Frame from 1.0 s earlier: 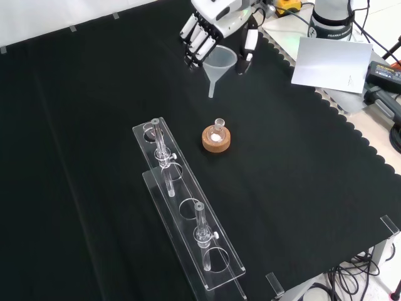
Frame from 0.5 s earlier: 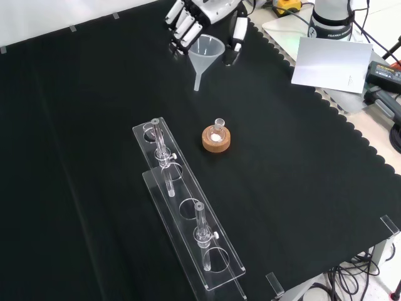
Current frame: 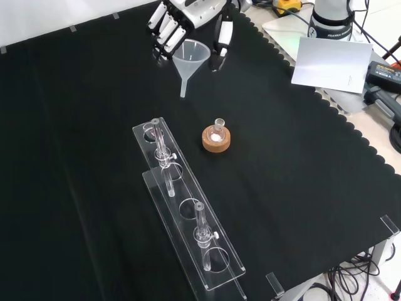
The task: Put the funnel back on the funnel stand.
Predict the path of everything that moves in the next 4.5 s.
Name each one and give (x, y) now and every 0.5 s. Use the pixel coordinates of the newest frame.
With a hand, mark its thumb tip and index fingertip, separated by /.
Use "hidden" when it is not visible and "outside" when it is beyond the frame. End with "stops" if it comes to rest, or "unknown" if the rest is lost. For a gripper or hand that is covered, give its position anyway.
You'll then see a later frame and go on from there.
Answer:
translucent plastic funnel: (190, 60) (179, 71) (163, 84) (155, 92) (152, 96) (152, 103) (152, 111) (151, 123) stops
five-fingered robot hand: (214, 69)/(162, 61) (204, 80)/(151, 73) (188, 92)/(134, 89) (180, 100)/(127, 99) (178, 103)/(125, 103) (177, 110)/(125, 111) (177, 118)/(126, 121) (183, 121)/(124, 127) (192, 103)/(132, 104) (201, 80)/(141, 73)

